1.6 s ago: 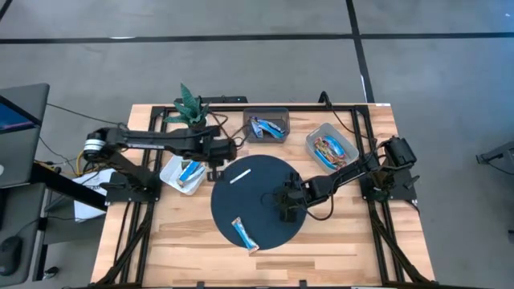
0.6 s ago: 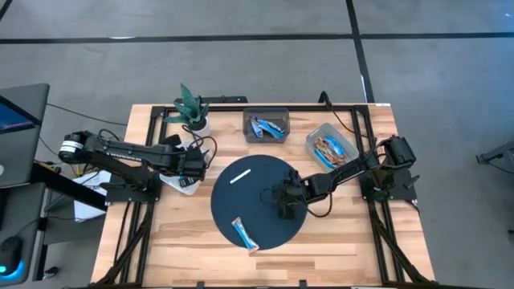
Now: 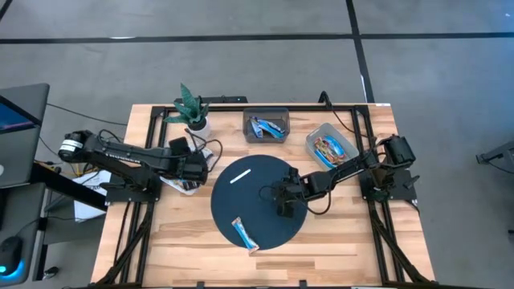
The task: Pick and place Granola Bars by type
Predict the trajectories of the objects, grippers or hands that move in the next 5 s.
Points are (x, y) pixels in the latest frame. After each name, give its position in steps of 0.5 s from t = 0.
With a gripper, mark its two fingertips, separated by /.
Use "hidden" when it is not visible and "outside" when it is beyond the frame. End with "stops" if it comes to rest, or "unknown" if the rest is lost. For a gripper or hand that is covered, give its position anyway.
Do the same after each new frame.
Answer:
robot's left gripper: (191, 156)/(194, 166) (230, 189)/(226, 200) (242, 205)/(236, 215) (243, 196)/(237, 205) (240, 199)/(233, 208) (243, 190)/(237, 199) (247, 169)/(243, 178) (246, 172)/(247, 178) (246, 175)/(248, 180) (240, 189)/(237, 197) (237, 203)/(232, 212)
robot's right gripper: (275, 195)/(276, 188) (275, 195)/(276, 188) (275, 195)/(276, 189) (276, 195)/(276, 189) (276, 195)/(276, 189) (272, 189)/(272, 183) (267, 165)/(269, 159) (265, 166)/(267, 161) (265, 172)/(266, 167) (264, 172)/(266, 167) (264, 182)/(266, 178)

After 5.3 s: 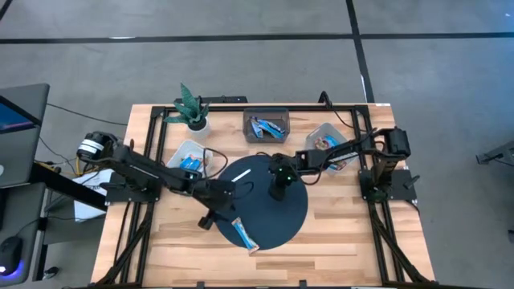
blue and white granola bar: (245, 235) (245, 235) (245, 236) (248, 232) (246, 201) (225, 184) (201, 171) (191, 167) stops
robot's left gripper: (236, 211)/(230, 221) (245, 221)/(239, 230) (245, 227)/(240, 235) (244, 228)/(243, 231) (242, 202)/(241, 205) (211, 151)/(211, 154) (182, 156)/(184, 158) (182, 154)/(187, 161) (198, 150)/(204, 157) (201, 125)/(207, 134) (197, 134)/(200, 145)
robot's right gripper: (269, 189)/(271, 184) (271, 190)/(273, 185) (272, 190)/(274, 185) (272, 190)/(274, 186) (272, 190)/(274, 186) (273, 191)/(274, 186) (273, 190)/(274, 185) (272, 190)/(273, 185) (260, 182)/(260, 177) (257, 131)/(258, 127) (291, 126)/(289, 119)

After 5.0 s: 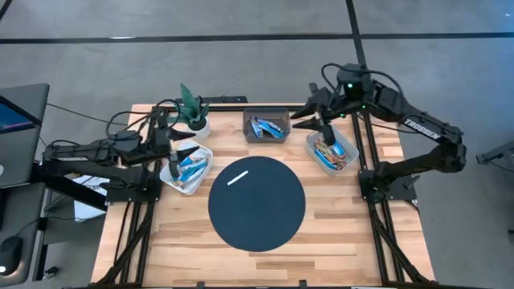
robot's left gripper: (196, 134)/(199, 146) (187, 141)/(189, 154) (185, 144)/(186, 156) (184, 150)/(185, 161) (185, 153)/(186, 165) (191, 158)/(191, 170) (195, 159)/(195, 170) (197, 165)/(195, 177) (199, 171)/(197, 183) stops
robot's right gripper: (293, 126)/(291, 119) (308, 126)/(307, 118) (322, 135)/(323, 128) (326, 147)/(326, 140) (328, 155)/(328, 148) (327, 162)/(327, 156) (327, 160)/(327, 154) (327, 162)/(326, 156) (326, 164)/(325, 157) (323, 167)/(322, 161) (323, 167)/(322, 161)

